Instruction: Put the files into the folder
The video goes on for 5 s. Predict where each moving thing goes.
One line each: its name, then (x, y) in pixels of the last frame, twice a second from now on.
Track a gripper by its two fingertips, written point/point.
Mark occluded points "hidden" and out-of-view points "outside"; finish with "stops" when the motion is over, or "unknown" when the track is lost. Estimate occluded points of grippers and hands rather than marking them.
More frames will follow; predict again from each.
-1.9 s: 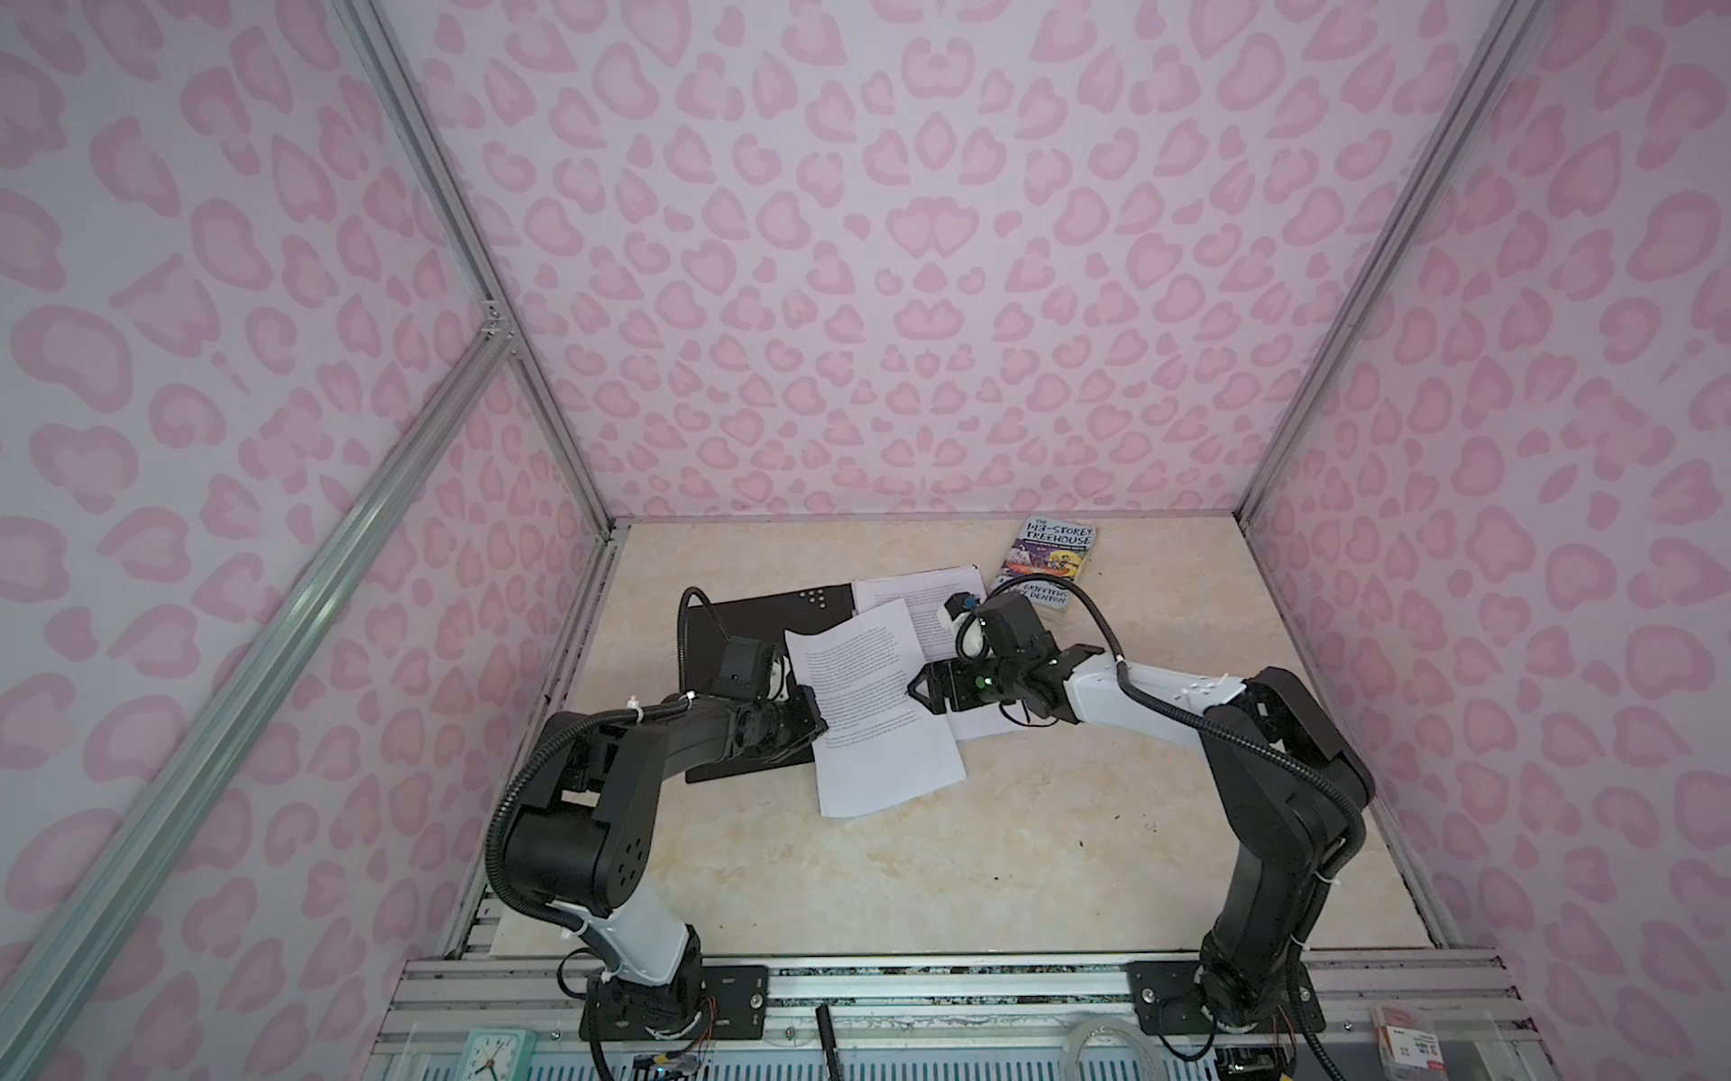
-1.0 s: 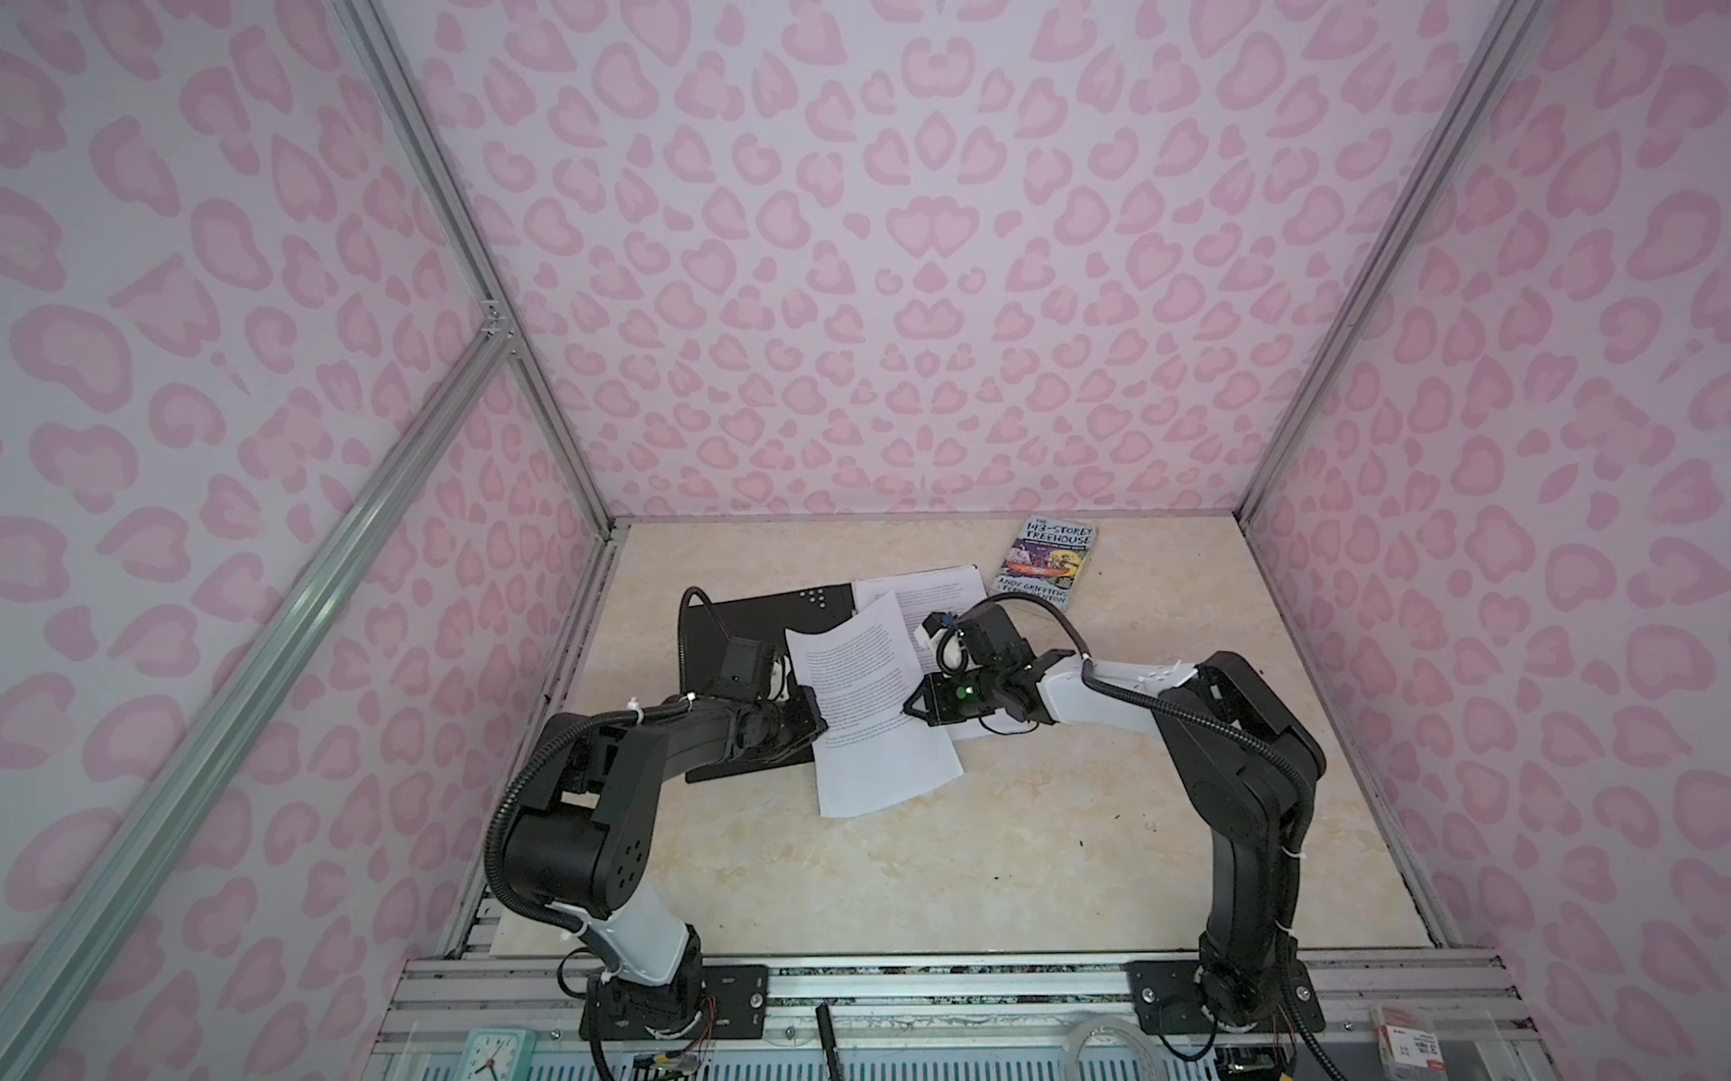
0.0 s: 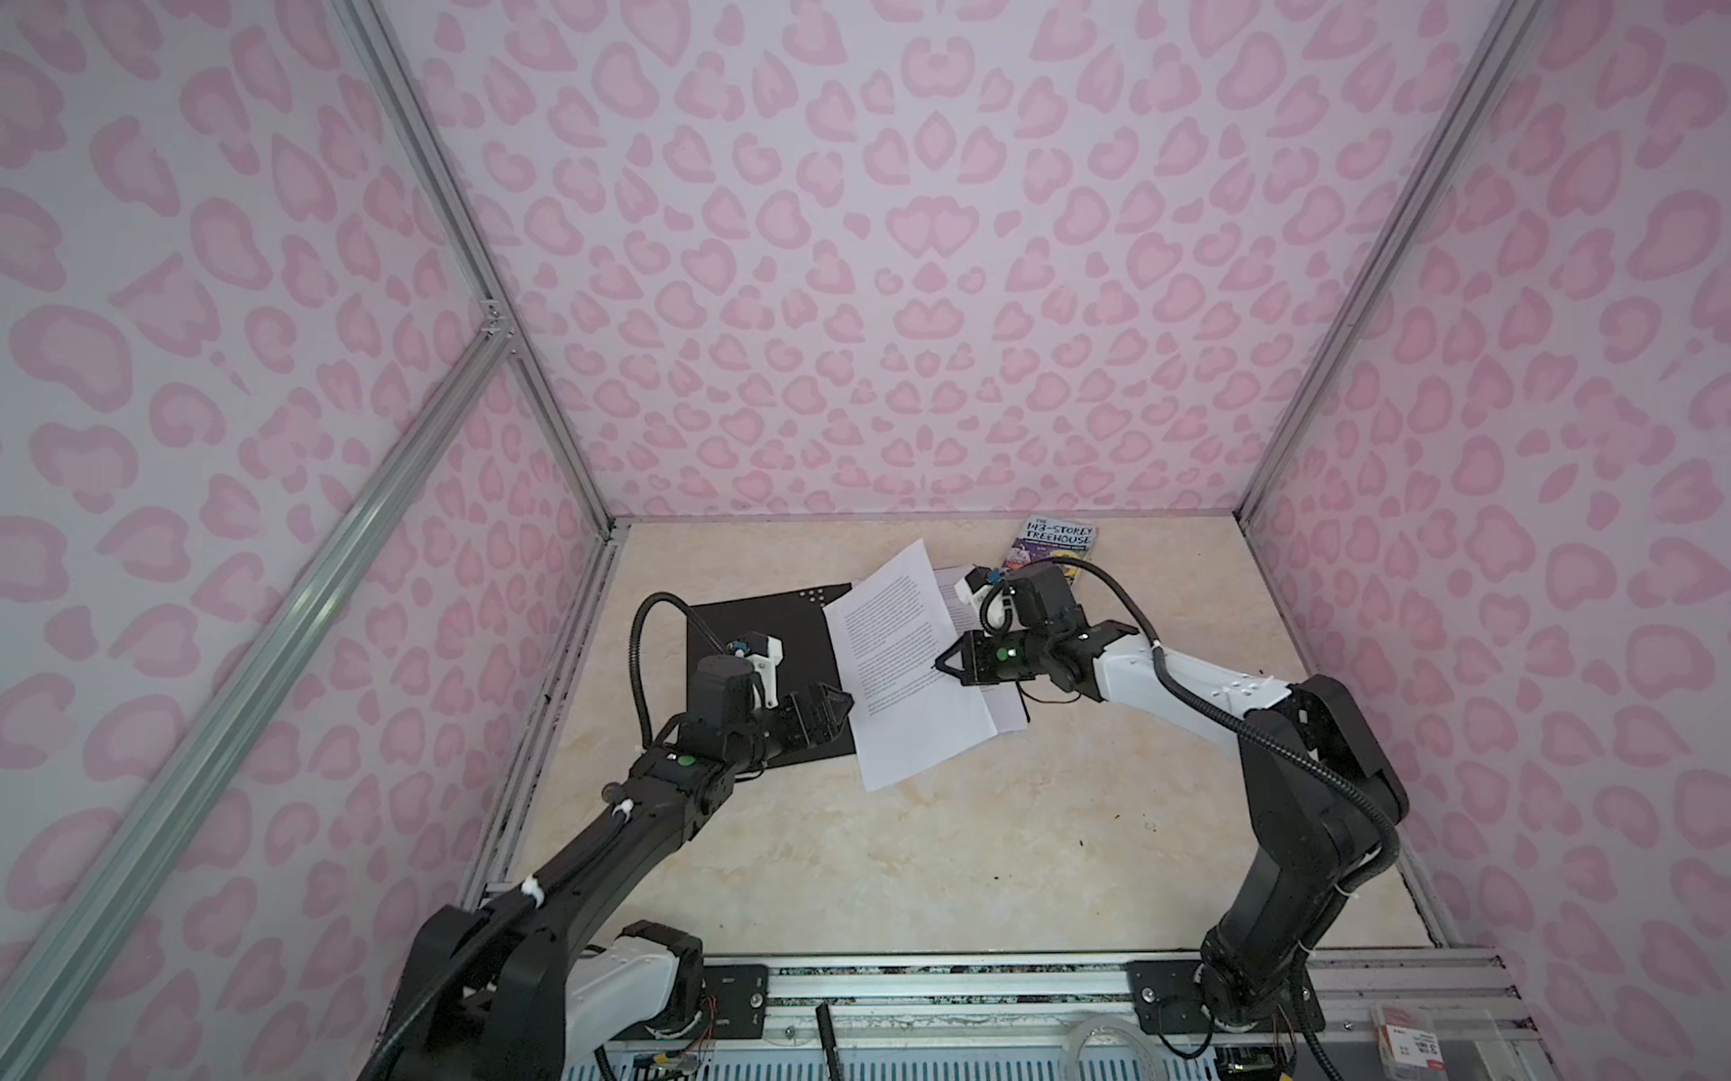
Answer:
white printed sheet: (909, 665) (963, 651) (957, 632) (950, 631) (942, 630) (937, 633) (934, 633) (933, 636) (935, 646) stops
robot's right gripper: (937, 663)/(938, 663) (991, 645)/(992, 645) (982, 627)/(984, 627) (975, 629)/(976, 629) (966, 630)/(968, 630) (962, 632)/(964, 632) (958, 636)/(959, 636) (957, 645)/(959, 646) (952, 646)/(969, 651) (986, 628)/(1020, 630) (882, 627)/(907, 624)

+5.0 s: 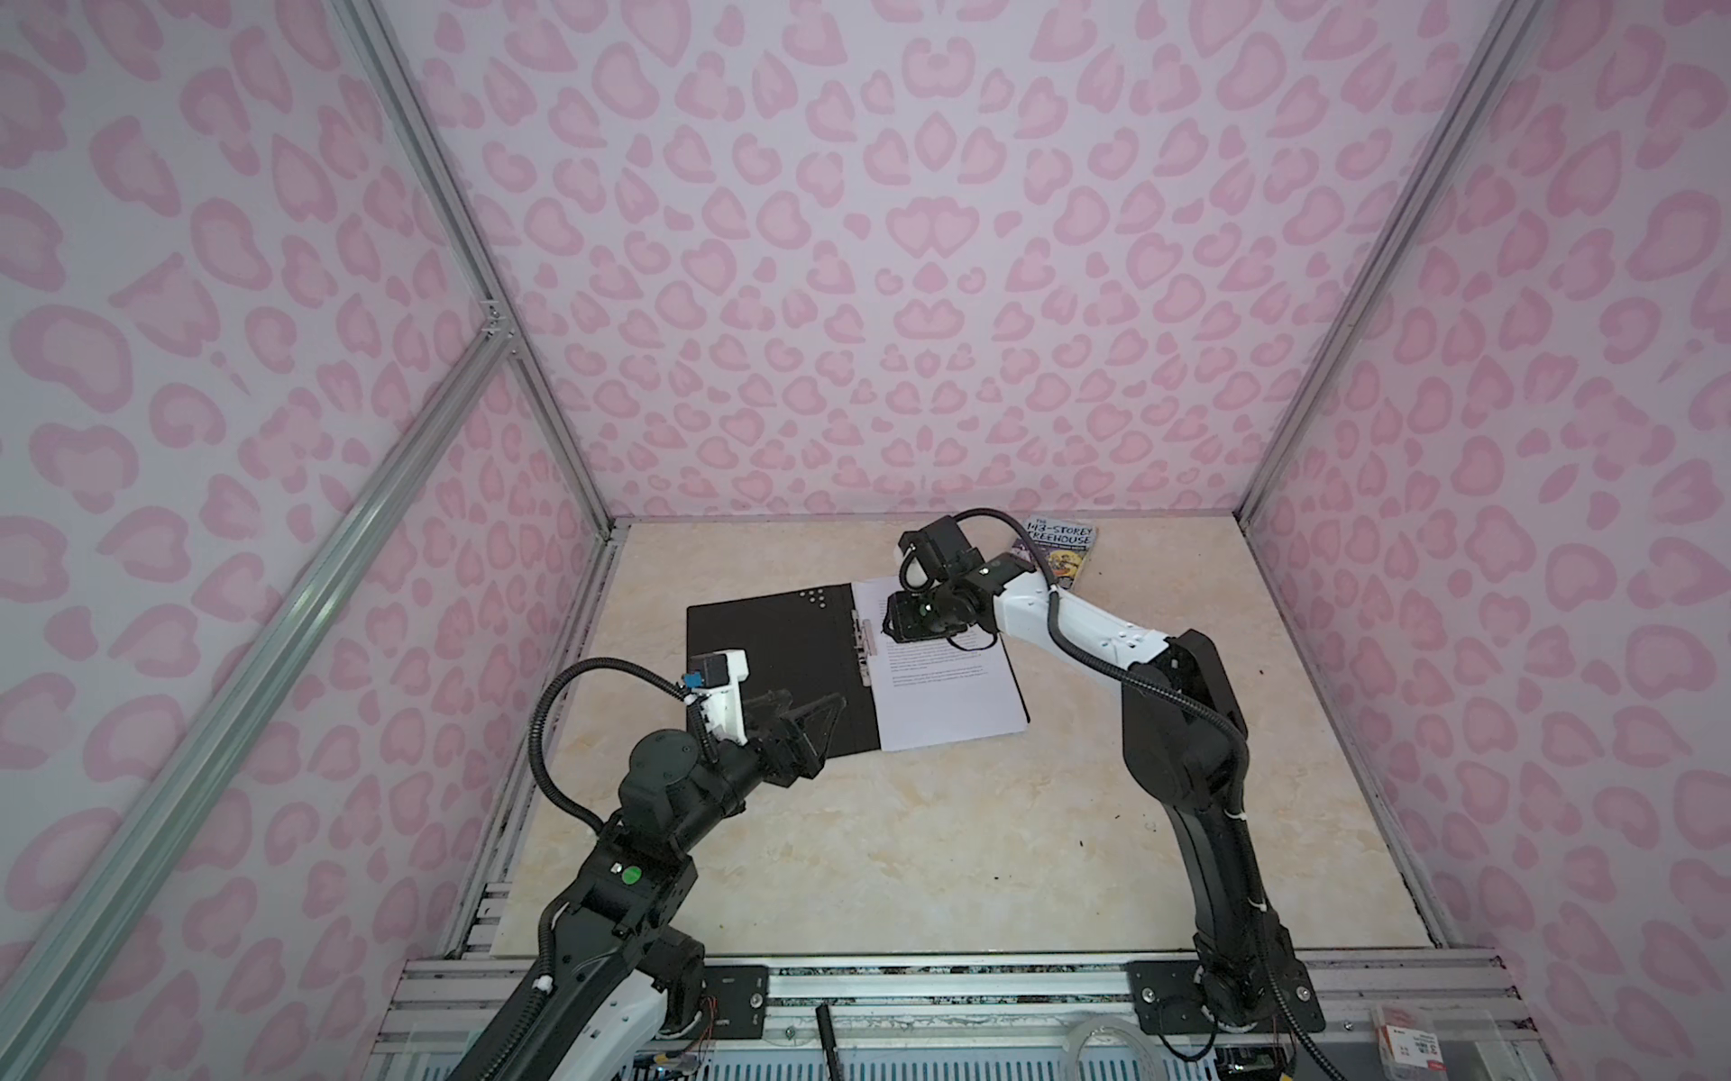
white printed sheet: (939, 657) (939, 657) (940, 658) (949, 666) (959, 674) (974, 704) (993, 731) (1009, 732) stops
black clip folder: (847, 668) (847, 668) (848, 669) (857, 680) (867, 692) (880, 717) (894, 737) (912, 738) stops
robot's left gripper: (791, 693)/(840, 699) (793, 695)/(843, 699) (793, 695)/(843, 699) (793, 695)/(843, 699) (794, 695)/(843, 699) (795, 696)/(844, 699) (796, 698)/(845, 700) (799, 702)/(849, 702) (801, 703)/(850, 703) (803, 704)/(853, 700) (830, 731)/(879, 714)
robot's right gripper: (885, 626)/(911, 623) (858, 644)/(879, 642) (861, 648)/(876, 648) (862, 651)/(871, 651) (878, 665)/(884, 666) (898, 705)/(902, 705) (913, 721)/(917, 722) (932, 719)/(936, 720) (939, 729)/(946, 730) (923, 692)/(955, 696) (910, 666)/(940, 671)

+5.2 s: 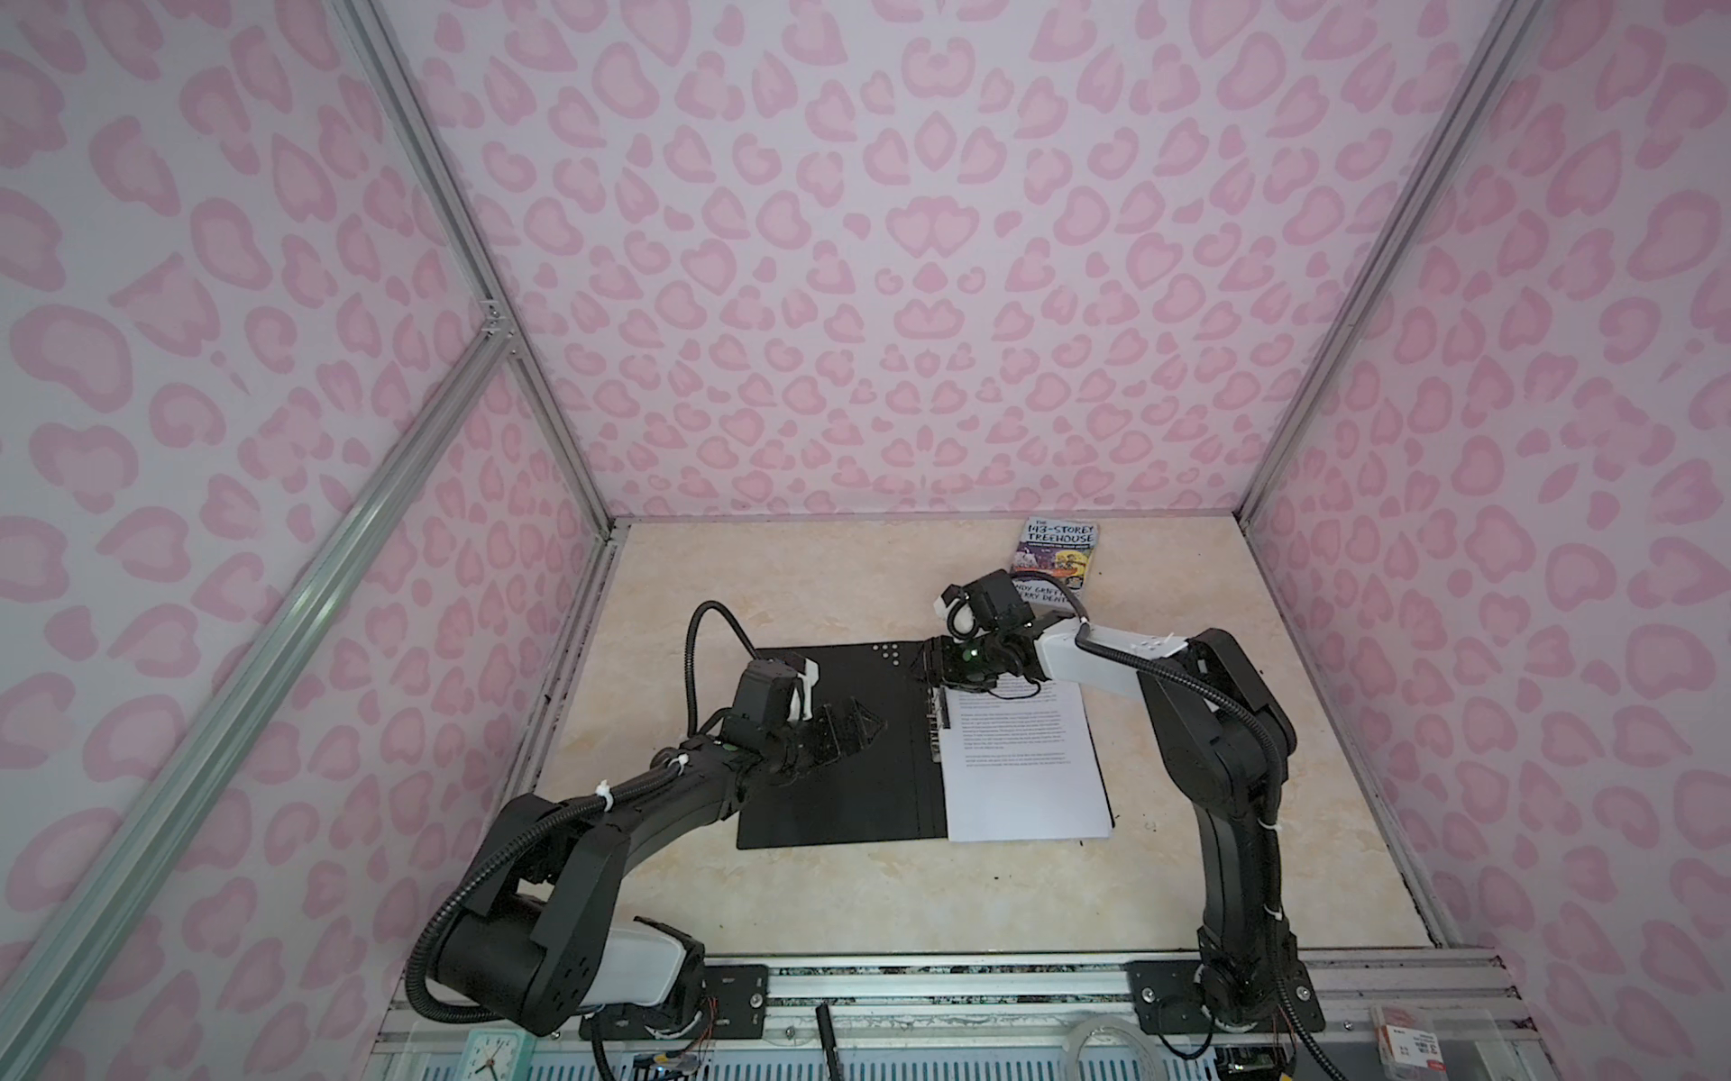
robot's right gripper: (907, 675)/(936, 679) (899, 675)/(927, 679) (889, 672)/(915, 674) (896, 711)/(922, 712) (899, 677)/(943, 679) (931, 703)/(964, 725) (927, 709)/(939, 725) stops

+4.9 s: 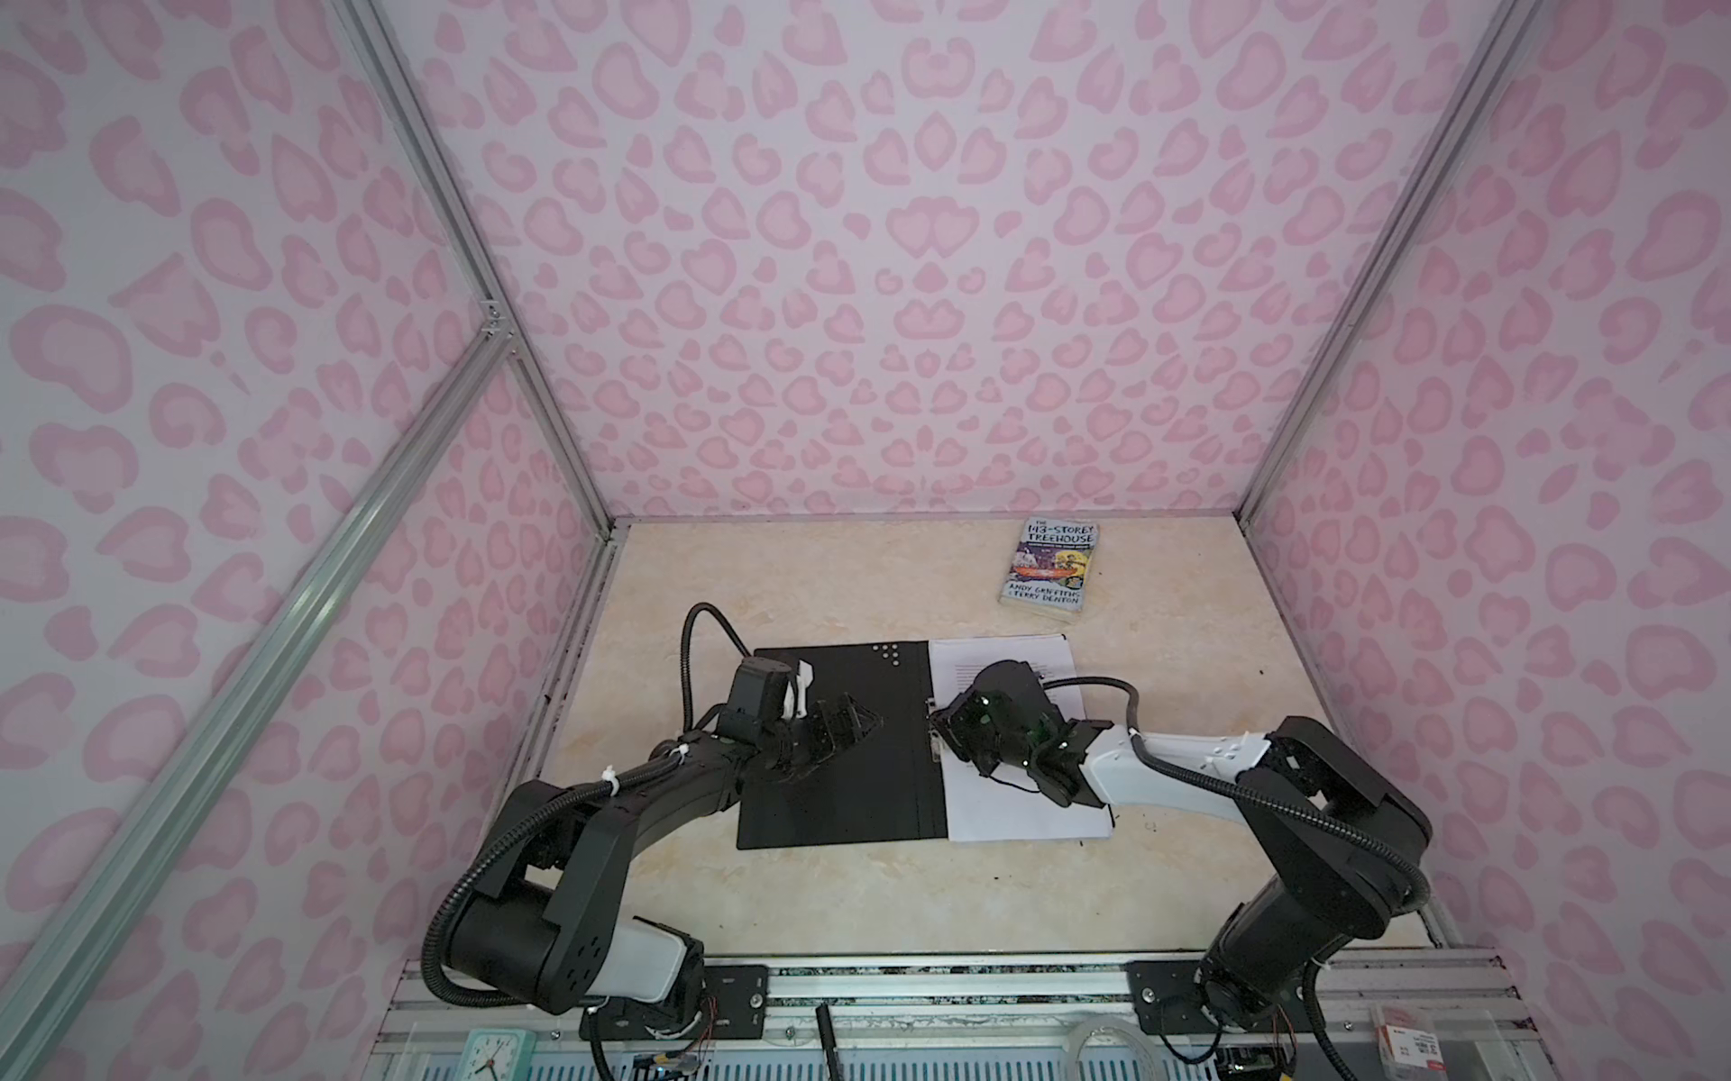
robot's right gripper: (932, 715)/(936, 721) (936, 720)/(937, 722) (943, 754)/(944, 756) (962, 772)/(963, 773) (942, 729)/(946, 731) (932, 724)/(940, 733) (931, 716)/(938, 723) (934, 719)/(937, 722) (939, 727)/(939, 728) (944, 752)/(945, 753) (949, 763)/(950, 763)

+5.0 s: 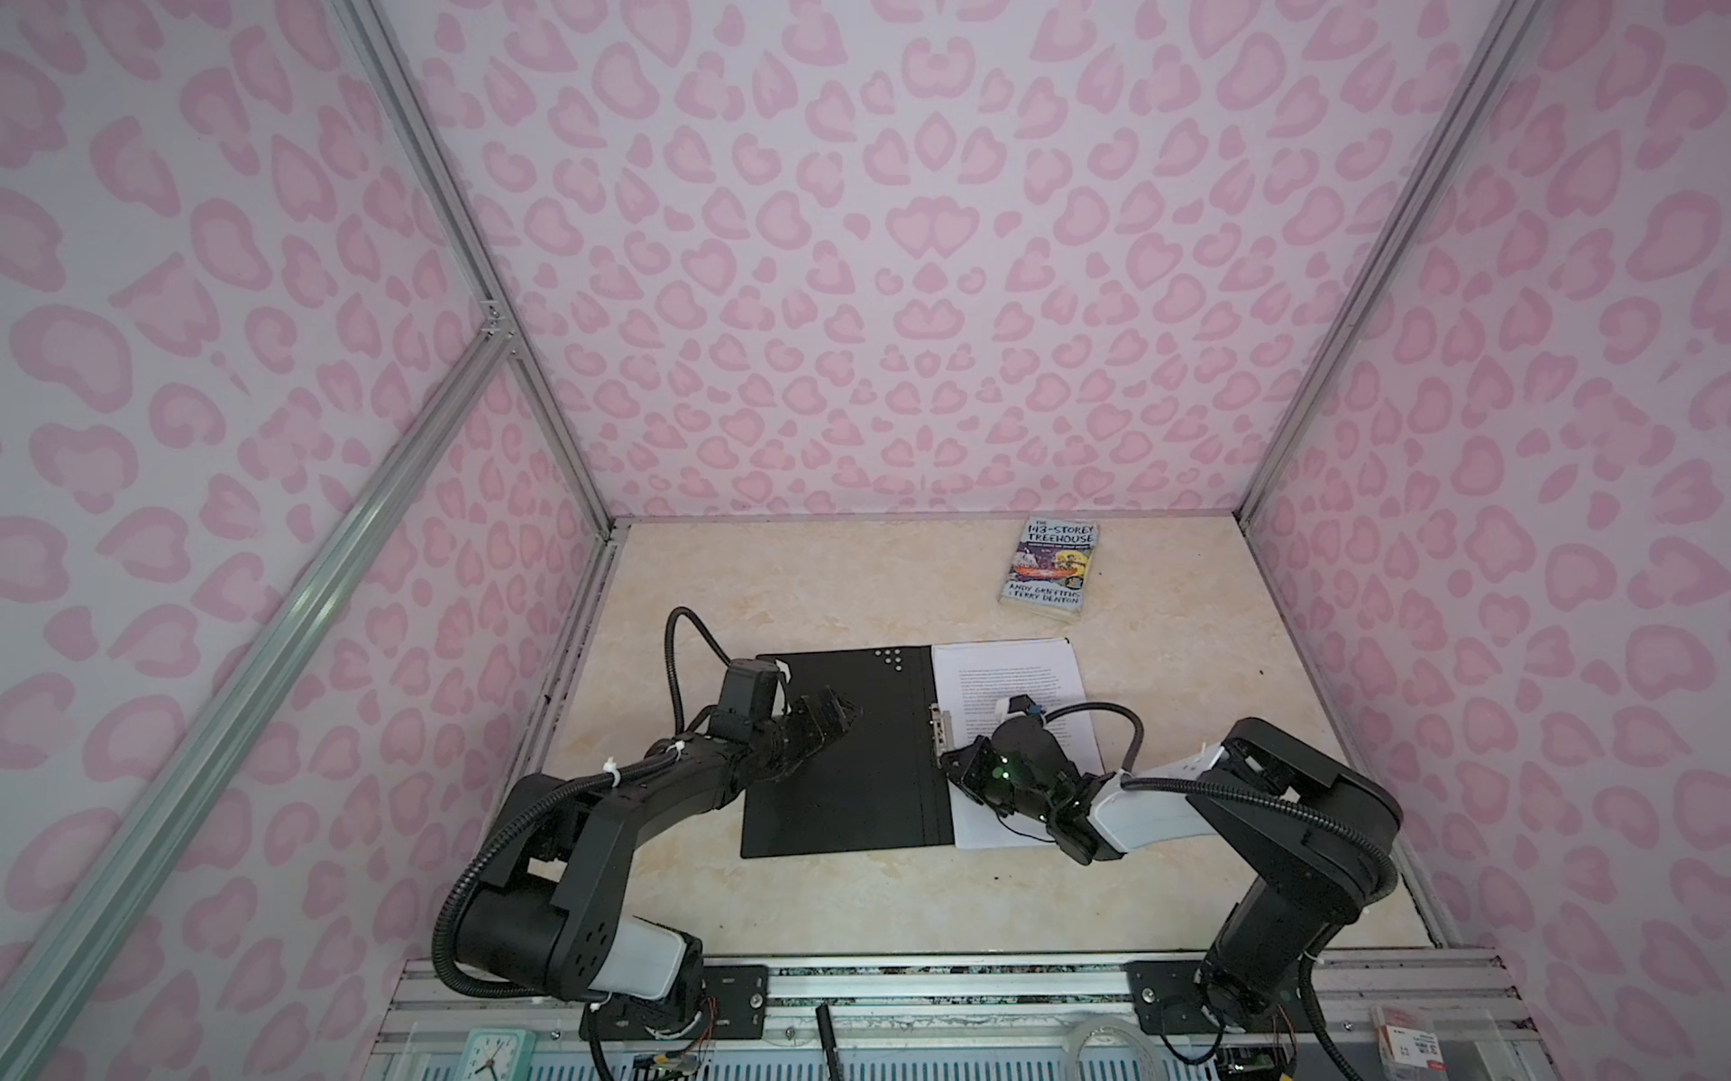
white printed sheet: (1022, 740) (1020, 737) (1011, 727) (1004, 723) (1005, 727) (1007, 730) (1008, 730) (1009, 729) (1007, 728) (1003, 724) (993, 713)
black clip folder: (925, 746) (923, 743) (917, 735) (912, 731) (912, 733) (912, 735) (913, 735) (914, 735) (913, 732) (909, 724) (901, 708)
robot's left gripper: (811, 746)/(856, 713) (810, 746)/(855, 712) (805, 742)/(851, 708) (804, 740)/(849, 706) (804, 740)/(849, 706) (804, 738)/(851, 706) (803, 709)/(851, 687) (721, 826)/(773, 781) (719, 856)/(770, 806) (735, 837)/(781, 787) (751, 798)/(792, 755)
robot's right gripper: (949, 763)/(950, 763) (952, 765)/(953, 766) (939, 754)/(939, 754) (927, 749)/(928, 749) (927, 750)/(928, 751) (920, 745)/(935, 753) (996, 669)/(1033, 684) (1058, 718)/(1099, 740) (1054, 726)/(1093, 746) (1047, 718)/(1081, 735) (1042, 722)/(1074, 738)

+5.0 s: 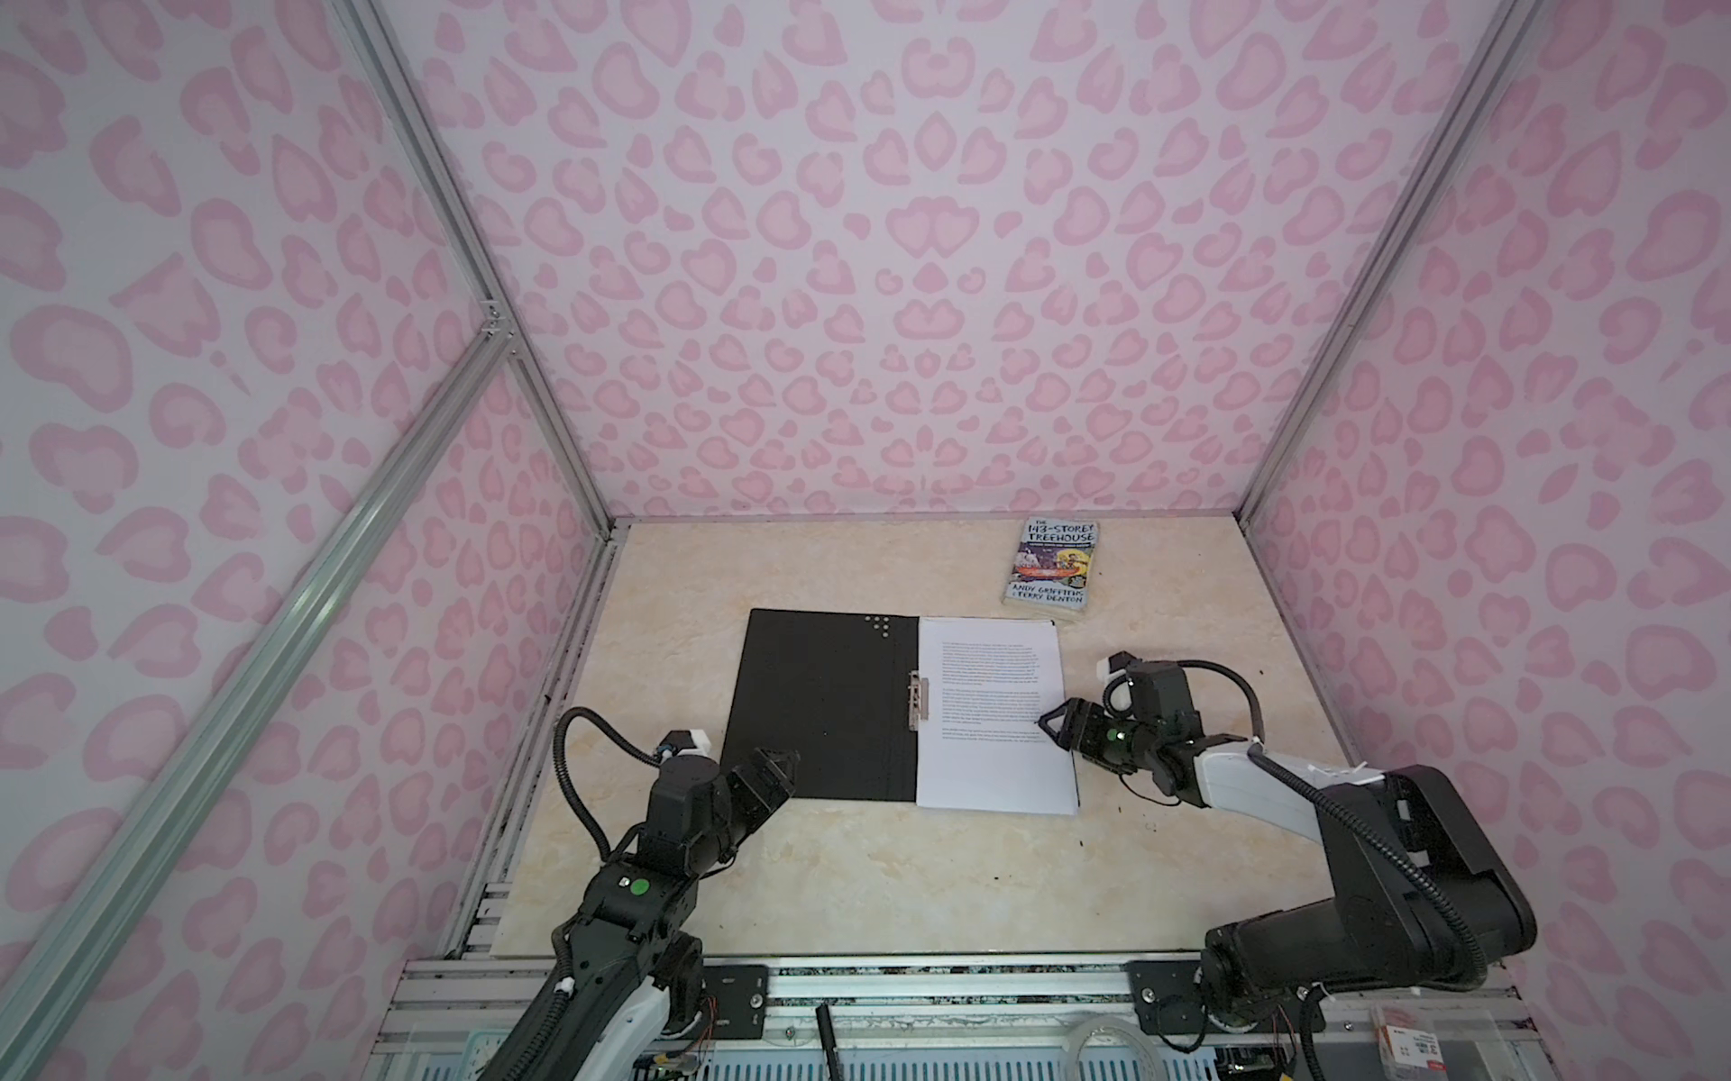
white printed sheet: (993, 713) (984, 716) (984, 716) (987, 715) (1006, 708) (1015, 703) (964, 708) stops
black clip folder: (901, 708) (893, 703) (893, 703) (895, 702) (912, 701) (922, 699) (879, 690) stops
robot's left gripper: (751, 798)/(792, 755) (744, 756)/(792, 717) (695, 733)/(745, 692) (707, 729)/(747, 688) (728, 743)/(771, 704) (762, 745)/(807, 712) (817, 724)/(854, 698) (793, 720)/(840, 693) (769, 738)/(820, 716) (761, 755)/(814, 735) (762, 757)/(815, 739)
robot's right gripper: (1042, 722)/(1074, 738) (1040, 725)/(1073, 742) (1042, 722)/(1075, 740) (1042, 722)/(1075, 739) (1040, 718)/(1073, 734) (1060, 710)/(1097, 726) (1046, 716)/(1080, 732) (1028, 707)/(1063, 716) (905, 664)/(926, 669) (865, 663)/(879, 666) (864, 669)/(877, 671)

